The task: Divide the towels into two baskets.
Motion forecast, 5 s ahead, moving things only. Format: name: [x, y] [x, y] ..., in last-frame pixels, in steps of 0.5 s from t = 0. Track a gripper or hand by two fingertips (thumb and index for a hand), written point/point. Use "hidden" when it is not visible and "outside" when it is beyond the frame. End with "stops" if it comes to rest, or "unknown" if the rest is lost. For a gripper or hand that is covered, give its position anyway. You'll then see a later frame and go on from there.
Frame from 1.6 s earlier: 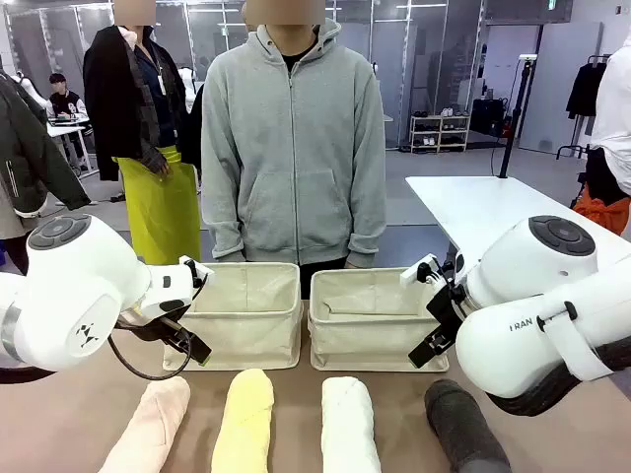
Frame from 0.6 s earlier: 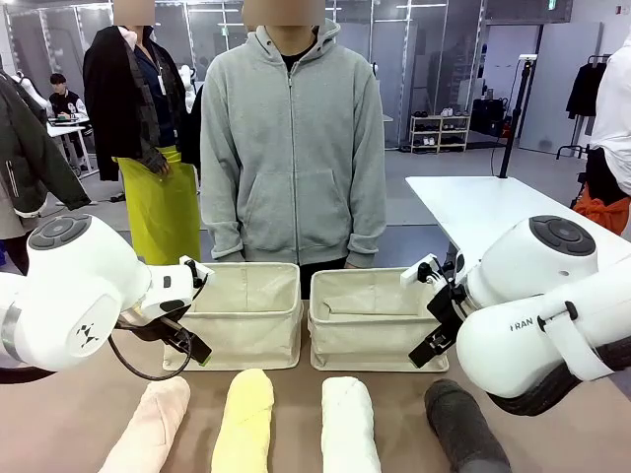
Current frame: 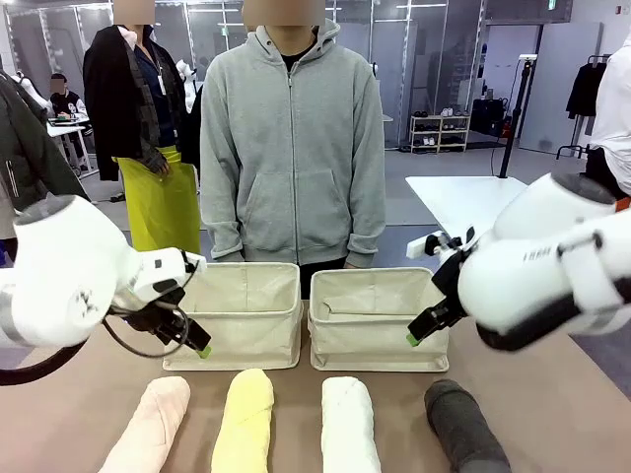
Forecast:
human hand: outside outside outside outside outside [238, 266]/[229, 280] [247, 235]/[230, 254] [251, 244]/[236, 265] [244, 241]/[231, 265] [230, 241]/[219, 267] [229, 244]/[218, 269]
robot's left gripper: [206, 353]/[173, 339] [166, 310]/[150, 323] [50, 289]/[56, 322] outside outside outside outside outside [18, 284]/[13, 319] [90, 322]/[65, 345] [111, 366]/[74, 380]
robot's right gripper: [446, 324]/[412, 340] [464, 315]/[441, 306] [552, 299]/[553, 263] outside outside stops

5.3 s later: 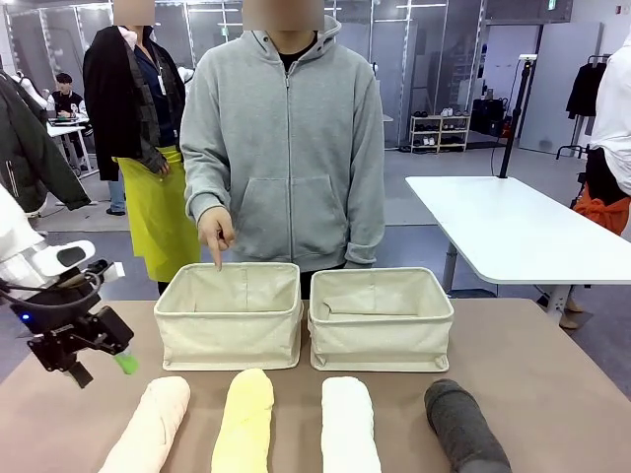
rolled pale pink towel: [147, 431] [147, 431] [146, 431] [146, 432] [145, 434] [141, 416] [121, 408] [101, 399] [115, 353] [179, 282] [218, 270]
robot's left gripper: [132, 372]/[91, 383] [162, 387]/[118, 394] [172, 406]/[126, 412] [180, 428]/[140, 431] [167, 430]/[150, 431] [171, 406]/[150, 406] [136, 384]/[120, 379] [133, 384]/[119, 377] [148, 362]/[137, 352] [209, 281]/[209, 268] [237, 282]/[240, 272]

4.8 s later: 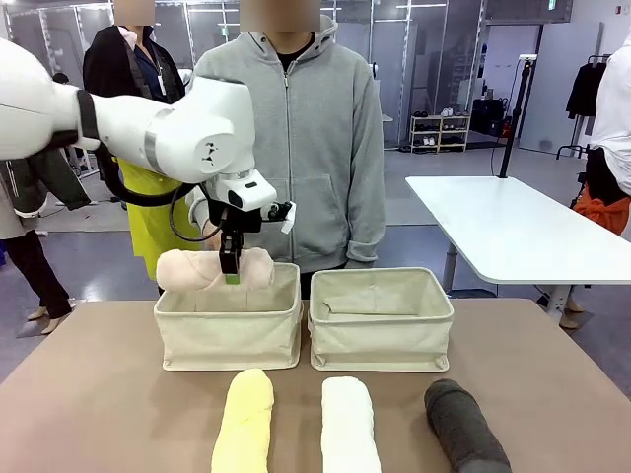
rolled pale pink towel: [215, 270] [222, 271] [228, 273] [236, 289] [245, 309] stops
robot's left gripper: [233, 280]/[235, 269] [240, 279]/[244, 269] [244, 281]/[248, 272] [246, 296]/[252, 279] [246, 294]/[252, 275] [246, 291]/[253, 270] [246, 293]/[253, 272] [247, 280]/[251, 259] [213, 248]/[207, 238] [132, 295]/[124, 303] [26, 344]/[28, 372]

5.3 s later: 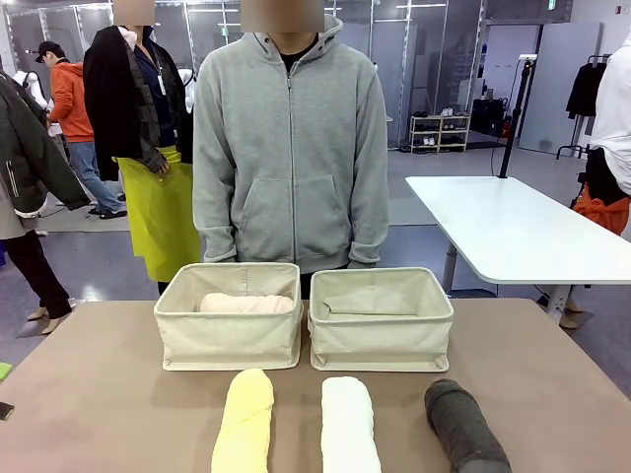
rolled yellow towel: [244, 426] [244, 426] [244, 426] [244, 426] [244, 426] [244, 426] [244, 426] [244, 426] [244, 426] [245, 426] [233, 409]
human hand: outside outside [248, 236]/[241, 251] [250, 240]/[239, 259] [251, 245]/[238, 266] [248, 248]/[233, 271] [240, 246]/[228, 272] stops
robot's left gripper: [4, 380]/[6, 415] [5, 370]/[8, 404] [5, 370]/[8, 404] [5, 370]/[8, 404] [22, 368]/[18, 402] [126, 357]/[95, 390] [206, 374]/[164, 398] [254, 414]/[208, 434] [271, 428]/[225, 446] [270, 449]/[241, 459] [267, 445]/[249, 450]

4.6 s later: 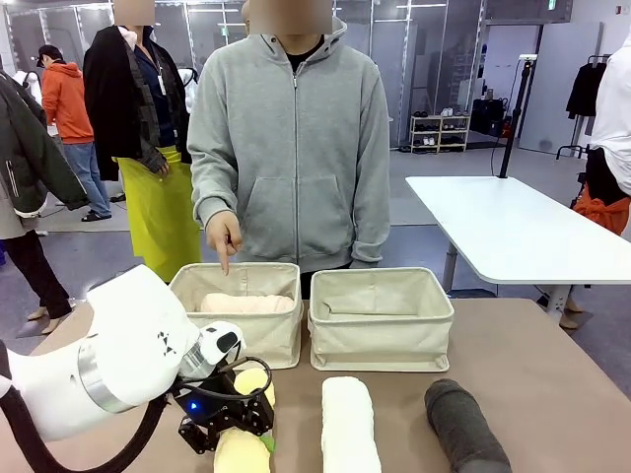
rolled yellow towel: [246, 426] [230, 404] [209, 390] [185, 387] [186, 360] [193, 286] [222, 290] hidden hidden hidden hidden
robot's left gripper: [269, 449]/[243, 458] [268, 435]/[250, 441] [225, 407]/[210, 403] [197, 417]/[187, 405] [195, 386]/[187, 373] [191, 304]/[190, 292] [219, 303]/[220, 294] [219, 311]/[221, 290] [216, 306]/[219, 281] stops

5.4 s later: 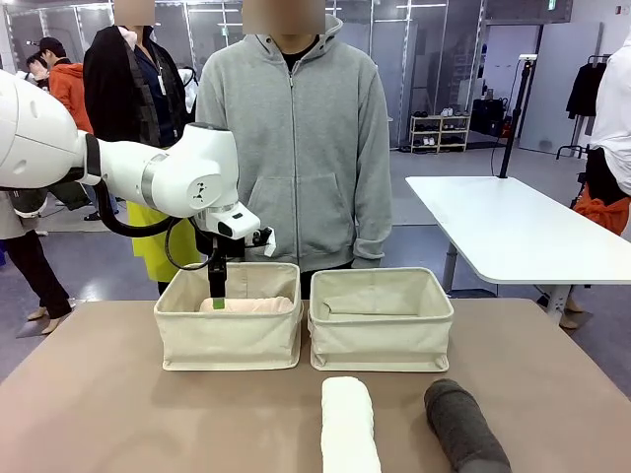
human hand: outside outside outside outside outside [259, 229]/[259, 244] [255, 252]/[238, 276] [255, 252]/[240, 277] [249, 252]/[235, 277] [240, 252]/[228, 278] [237, 252]/[226, 278]
robot's left gripper: [218, 305]/[220, 280] [201, 267]/[196, 256] [100, 304]/[108, 313] outside outside stops
robot's right gripper: outside outside outside outside outside outside outside outside [551, 370]/[523, 345] [512, 394]/[470, 381] [487, 399]/[441, 391]

